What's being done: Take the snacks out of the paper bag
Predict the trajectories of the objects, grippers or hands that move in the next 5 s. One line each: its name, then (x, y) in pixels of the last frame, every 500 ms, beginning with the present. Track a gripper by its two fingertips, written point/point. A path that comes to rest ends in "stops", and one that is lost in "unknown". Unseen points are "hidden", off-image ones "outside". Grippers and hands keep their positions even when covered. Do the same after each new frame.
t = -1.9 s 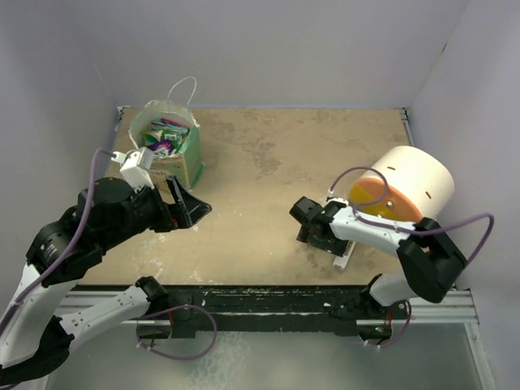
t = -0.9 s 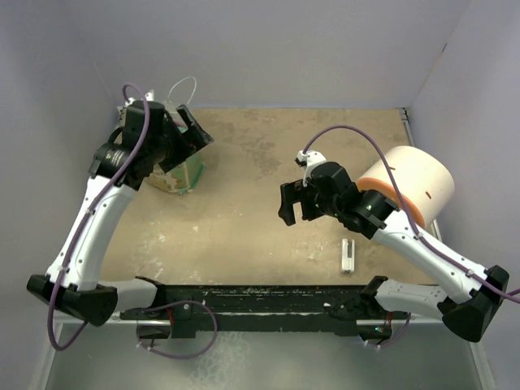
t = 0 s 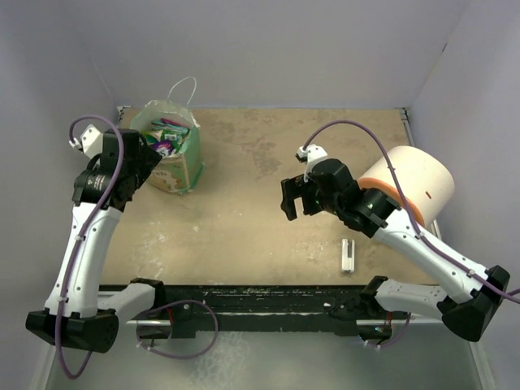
green paper bag: (168, 149) (168, 149) (168, 150) (169, 155) (168, 175) (167, 188) (167, 190) (180, 197) (209, 202) (210, 205) (205, 206)
green and yellow snack packet: (165, 136) (165, 136) (165, 137) (164, 145) (163, 167) (162, 179) (162, 180) (179, 188) (215, 192) (219, 195) (217, 197)
purple snack packet: (160, 149) (160, 149) (160, 149) (156, 162) (155, 186) (154, 198) (154, 200) (170, 204) (201, 202) stops
teal snack packet: (170, 128) (170, 128) (170, 129) (167, 136) (166, 157) (167, 170) (167, 171) (185, 179) (225, 186) (229, 192) (227, 195)
magenta snack packet: (172, 123) (172, 123) (172, 123) (170, 130) (168, 151) (170, 162) (170, 164) (189, 173) (233, 184) (237, 189) (235, 193)
robot's left gripper: (130, 182)/(151, 157) (129, 174)/(140, 151) (135, 163)/(135, 163) (147, 173)/(147, 173) (156, 210)/(156, 210) (153, 230)/(153, 230) (146, 222)/(146, 222) (155, 200)/(155, 200) (165, 182)/(165, 182) (154, 193)/(161, 189) (151, 209)/(166, 195)
robot's right gripper: (283, 205)/(310, 193) (284, 204)/(312, 193) (281, 203)/(309, 193) (250, 168)/(277, 159) (210, 154)/(235, 149) (177, 135)/(197, 137) (182, 135)/(182, 135) (203, 148)/(203, 148) (243, 165)/(243, 165) (248, 171)/(250, 171) (239, 170)/(253, 166)

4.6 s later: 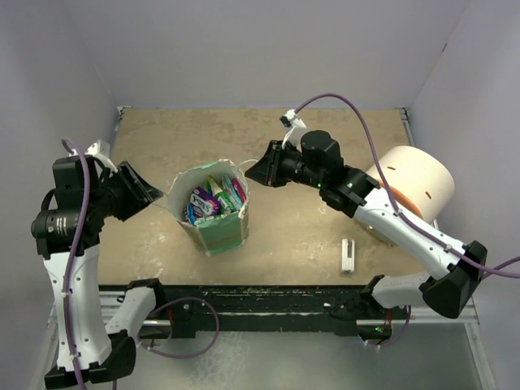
green paper bag: (210, 206) (204, 206) (197, 206) (190, 206) (187, 204) (188, 205) (188, 206) (189, 206) (190, 207) stops
green and yellow snack packet: (220, 196) (216, 197) (212, 198) (205, 200) stops
purple snack packet: (204, 203) (200, 202) (196, 200) (188, 199) stops
teal snack packet: (230, 193) (226, 196) (223, 199) (217, 202) (212, 205) stops
magenta snack packet: (238, 190) (235, 194) (231, 198) (224, 203) (219, 208) stops
robot's left gripper: (149, 200)/(161, 192) (152, 207)/(165, 194) (148, 184)/(148, 184) (150, 159)/(150, 159) (163, 163)/(163, 163) (170, 167)/(170, 167) (171, 171)/(171, 171) (171, 174)/(171, 174) (170, 178)/(170, 178) (163, 177)/(163, 177) (161, 177)/(161, 177)
robot's right gripper: (247, 172)/(250, 171) (238, 169)/(258, 162) (230, 175)/(248, 168) (218, 182)/(236, 175) (206, 182)/(217, 179) (194, 199)/(203, 198) (199, 203)/(212, 202) (196, 198)/(209, 197) (200, 195)/(201, 195) stops

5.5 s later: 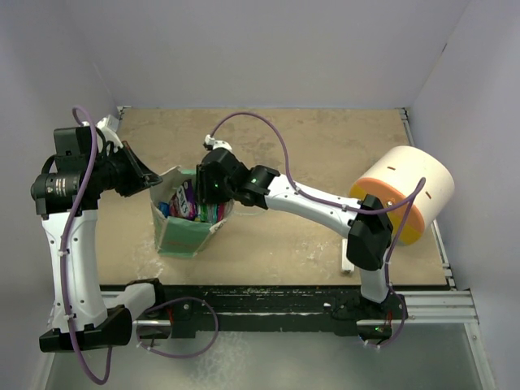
green and yellow snack packet: (202, 204) (201, 204) (201, 201) (200, 191) (236, 138) (289, 128) (328, 155) (314, 159) stops
purple snack packet: (184, 202) (184, 202) (185, 202) (188, 206) stops
robot's left gripper: (161, 178)/(161, 178) (162, 178)/(162, 178) (162, 179)/(162, 179) (162, 182)/(162, 182) (162, 182)/(162, 182) (163, 180)/(163, 180) (163, 184)/(163, 184) (165, 178)/(165, 178) (173, 179)/(173, 179) (174, 179)/(174, 179) (174, 184)/(174, 184)
robot's right gripper: (195, 197)/(206, 196) (197, 192)/(202, 192) (196, 192)/(196, 192) (196, 182)/(196, 182) (237, 127)/(237, 127) (298, 113)/(298, 113) (320, 137)/(322, 137) (265, 149)/(279, 151) (236, 166)/(250, 165) (201, 198)/(210, 196) (197, 205)/(212, 203)

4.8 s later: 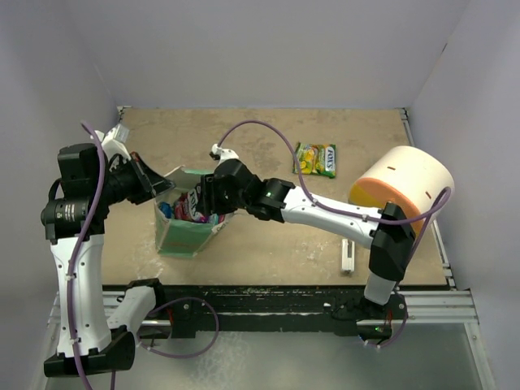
purple snack packet: (192, 205) (191, 206) (189, 204) (186, 201) (189, 186) (231, 159) (290, 127) (315, 144) stops
teal snack packet: (213, 207) (213, 208) (211, 208) (210, 207) (209, 207) (205, 205) (205, 205) (205, 205) (205, 205) (204, 205) (200, 202)
magenta snack packet: (222, 210) (222, 210) (221, 209) (220, 208) (219, 207) (218, 205) (218, 205) (218, 205) (218, 205) (217, 205) (213, 203)
robot's left gripper: (174, 183)/(174, 183) (175, 188)/(175, 188) (177, 191)/(177, 191) (177, 193)/(177, 193) (174, 193)/(174, 193) (173, 193)/(173, 193) (171, 191)/(171, 191) (171, 192)/(171, 192) (170, 192)/(170, 192) (167, 186)/(167, 186) (161, 170)/(161, 170)
robot's right gripper: (198, 207)/(211, 204) (195, 204)/(210, 203) (188, 199)/(196, 199) (189, 197)/(189, 197) (189, 179)/(189, 179) (237, 153)/(237, 153) (297, 113)/(297, 113) (333, 130)/(333, 130) (277, 148)/(297, 146) (253, 158)/(272, 158) (216, 215)/(229, 215)

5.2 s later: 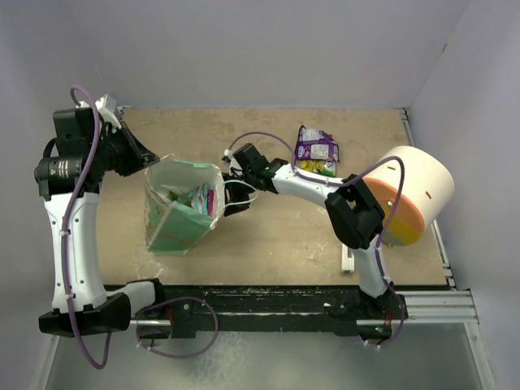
green paper bag: (181, 203) (172, 196) (177, 200) (175, 201) stops
teal snack packet: (197, 200) (187, 198) (191, 201) (189, 202) (188, 203) (188, 203) (187, 202) (188, 199) (189, 197) (201, 189) (255, 165)
magenta snack packet: (210, 202) (198, 203) (203, 208) (201, 210) (200, 211) (200, 211) (198, 211) hidden hidden hidden (190, 204)
robot's left gripper: (158, 157)/(158, 157) (175, 164)/(175, 164) (174, 174)/(174, 174) (175, 178)/(175, 178) (175, 182)/(175, 182) (171, 184)/(171, 184) (171, 185)/(171, 185) (171, 186)/(171, 186) (169, 188)/(169, 188) stops
robot's right gripper: (211, 214)/(223, 215) (213, 215)/(225, 217) (231, 178)/(244, 181) (198, 204)/(210, 205) (192, 199)/(204, 200) (194, 198)/(209, 200) (187, 198)/(204, 200) (190, 196)/(197, 197) (191, 187)/(191, 187) (205, 175)/(205, 175) (270, 145)/(270, 145)

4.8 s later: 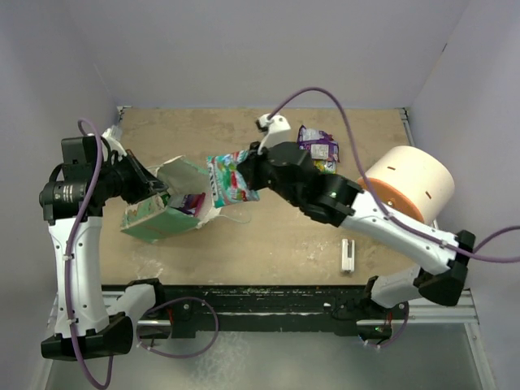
teal snack packet: (232, 178) (302, 140) (311, 141) (317, 141) stops
robot's left gripper: (167, 185)/(167, 185) (167, 185)/(167, 185) (167, 184)/(167, 184) (167, 184)/(167, 184) (168, 184)/(168, 184) (170, 188)/(170, 188) (174, 195)/(174, 195) (177, 194)/(177, 194) stops
robot's right gripper: (240, 163)/(240, 163) (308, 126)/(308, 126) (323, 129)/(323, 129) (336, 136)/(336, 136) (334, 133)/(347, 135) (272, 150)/(290, 148) (216, 193)/(230, 193) (198, 209)/(210, 210) (193, 207)/(206, 210) (189, 205)/(199, 208) (187, 200)/(187, 200)

